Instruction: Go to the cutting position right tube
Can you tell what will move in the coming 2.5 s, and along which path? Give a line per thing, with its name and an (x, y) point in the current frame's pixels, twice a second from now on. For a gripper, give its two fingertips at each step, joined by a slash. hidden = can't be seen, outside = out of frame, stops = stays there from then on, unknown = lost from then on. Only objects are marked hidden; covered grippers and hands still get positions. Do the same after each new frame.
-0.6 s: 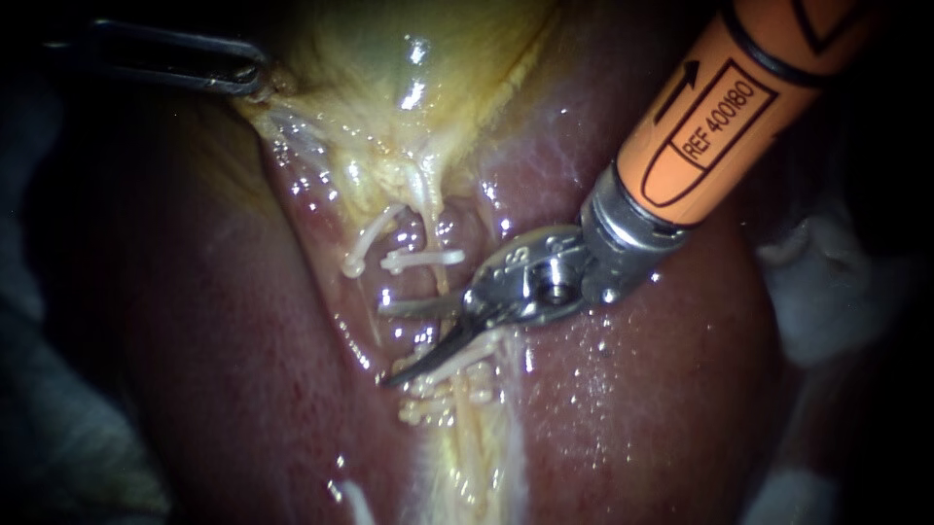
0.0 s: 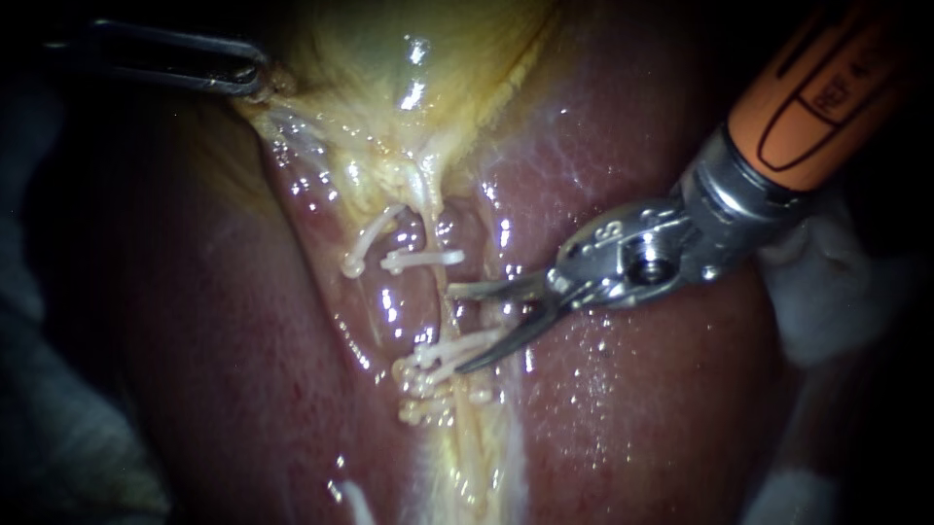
thin pale tube with white clips: (444, 296) (444, 296) (444, 296) (438, 298) (428, 301) (425, 302)
right gripper: (450, 292)/(455, 370) (467, 277)/(470, 347) (428, 290)/(425, 349) (377, 290)/(383, 348) (352, 298)/(361, 356) (344, 298)/(358, 356)

